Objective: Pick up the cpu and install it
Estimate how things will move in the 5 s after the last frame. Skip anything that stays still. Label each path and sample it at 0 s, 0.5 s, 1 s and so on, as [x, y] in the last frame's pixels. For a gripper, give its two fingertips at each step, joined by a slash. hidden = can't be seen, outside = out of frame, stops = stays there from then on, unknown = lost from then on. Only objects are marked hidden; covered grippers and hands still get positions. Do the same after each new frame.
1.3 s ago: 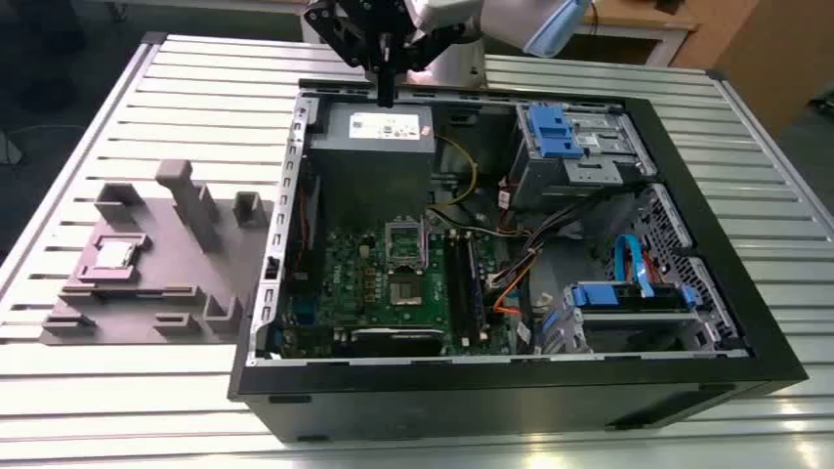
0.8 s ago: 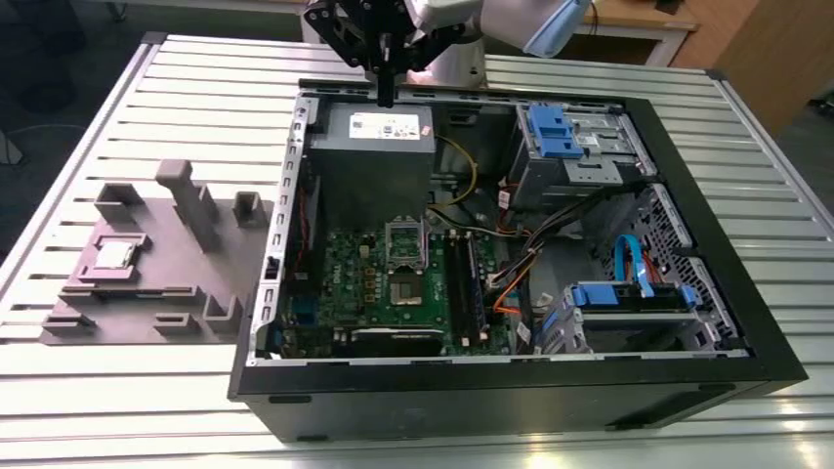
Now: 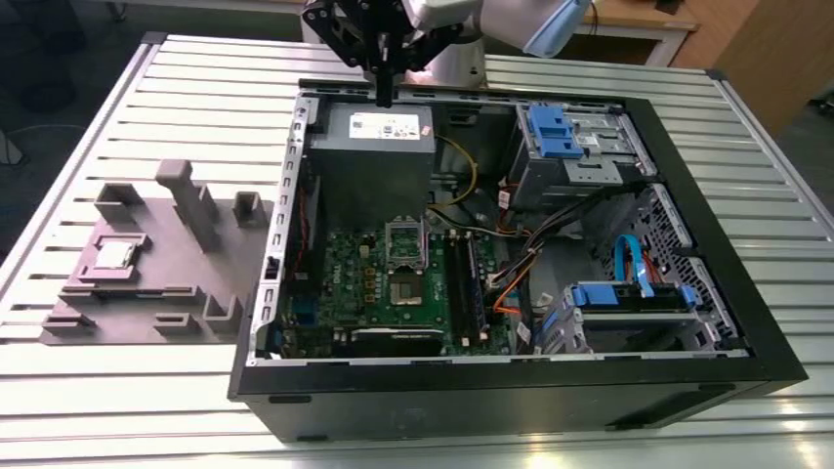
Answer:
gripper: [386, 107]/[386, 107] [381, 107]/[380, 107] [374, 107]/[374, 107] [368, 107]/[368, 107] [360, 107]/[360, 107] [352, 107]/[351, 107] [342, 106]/[342, 106] [331, 106]/[331, 106] [323, 106]/[323, 106] [316, 106]/[316, 106] [311, 106]/[311, 106]

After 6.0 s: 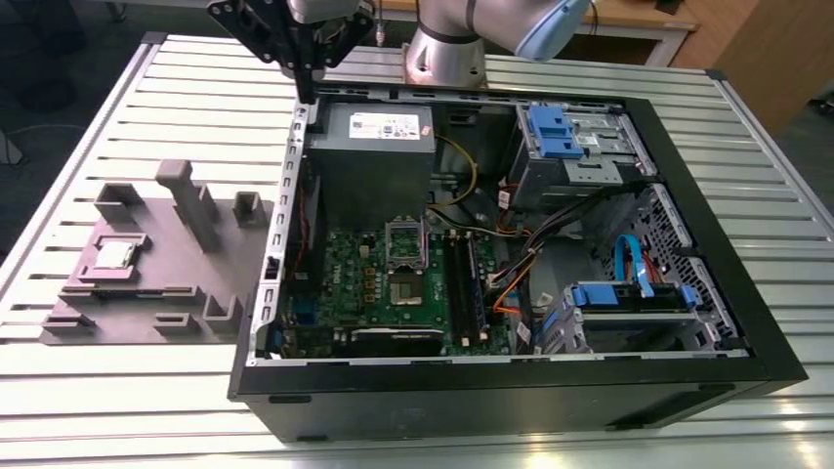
gripper: [311, 106]/[310, 106] [309, 106]/[309, 106] [308, 106]/[308, 106] [306, 106]/[306, 106] [304, 106]/[303, 106] [301, 106]/[301, 106] [281, 105]/[281, 105] [281, 105]/[281, 105] [278, 105]/[277, 105] [269, 106]/[269, 106] [257, 107]/[257, 107]

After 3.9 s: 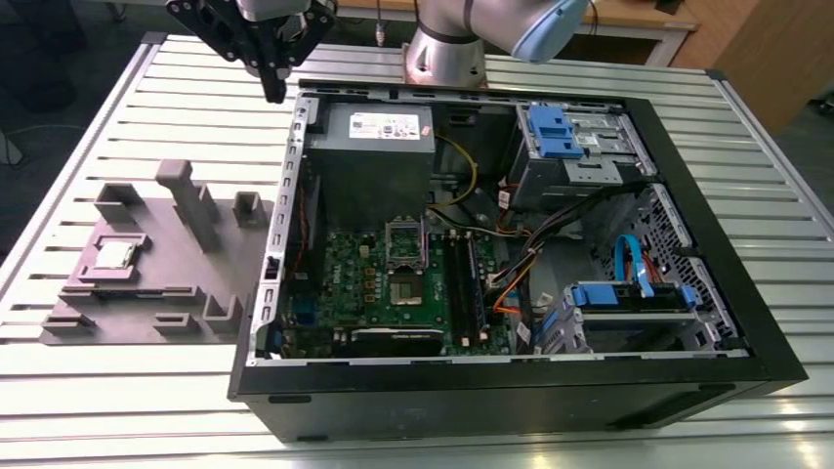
gripper: [279, 105]/[279, 105] [271, 106]/[271, 106] [260, 106]/[259, 106] [248, 107]/[248, 107] [234, 108]/[234, 108] [221, 108]/[221, 108] [206, 110]/[206, 110] [189, 111]/[189, 111] [172, 112]/[172, 112] [157, 113]/[157, 113] [144, 114]/[144, 114]

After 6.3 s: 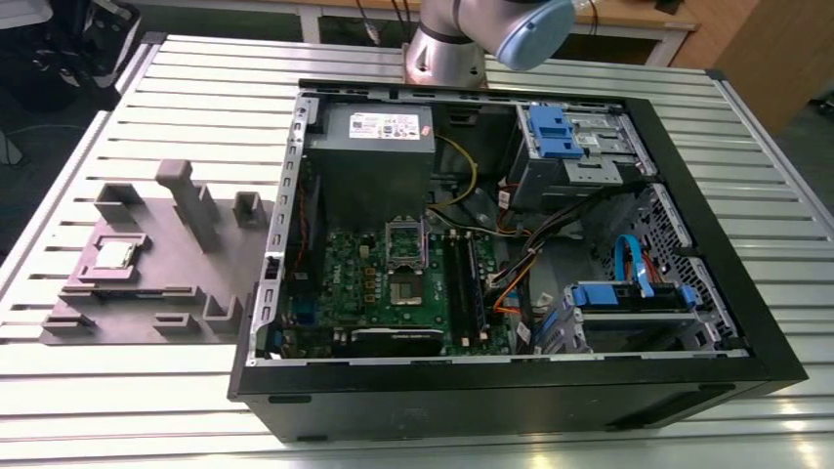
gripper: [110, 117]/[109, 117] [101, 118]/[100, 118] [97, 119]/[97, 118] [97, 119]/[97, 119] [96, 120]/[96, 120] [94, 123]/[94, 123] [91, 128]/[91, 128] stops

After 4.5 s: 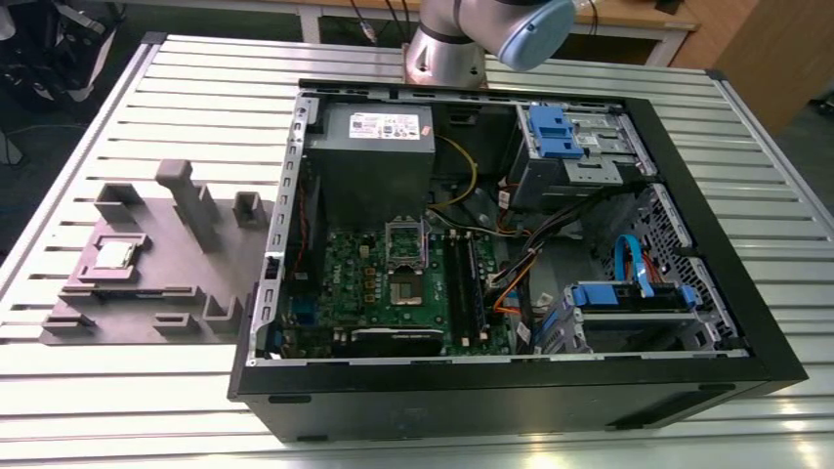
gripper: [89, 131]/[89, 131] [88, 132]/[88, 132] [87, 134]/[87, 134] [85, 137]/[85, 137] [83, 142]/[82, 142] [79, 147]/[79, 147] [77, 152]/[77, 152] [77, 152]/[76, 152] [78, 154]/[77, 154] [82, 159]/[81, 159] [86, 166]/[86, 166]

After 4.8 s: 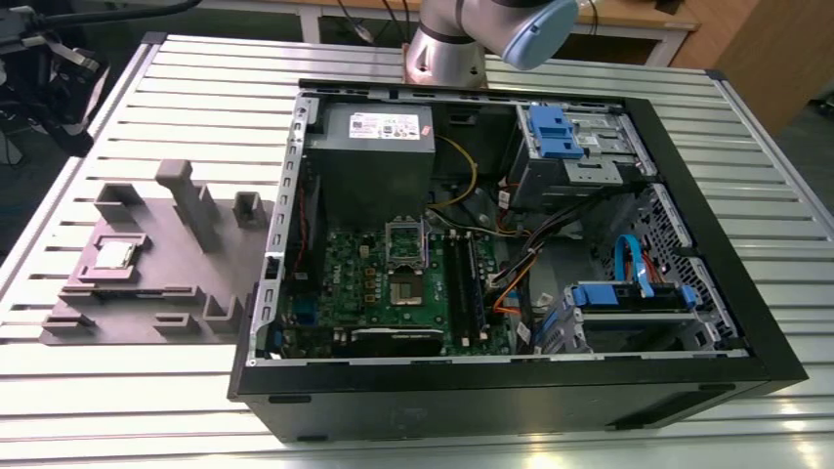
gripper: [84, 163]/[84, 163] [89, 170]/[89, 170] [91, 172]/[90, 172] [91, 172]/[90, 172] [92, 173]/[91, 173] [95, 177]/[95, 177] [97, 181]/[97, 181] [99, 184]/[99, 184] [102, 187]/[101, 187] stops

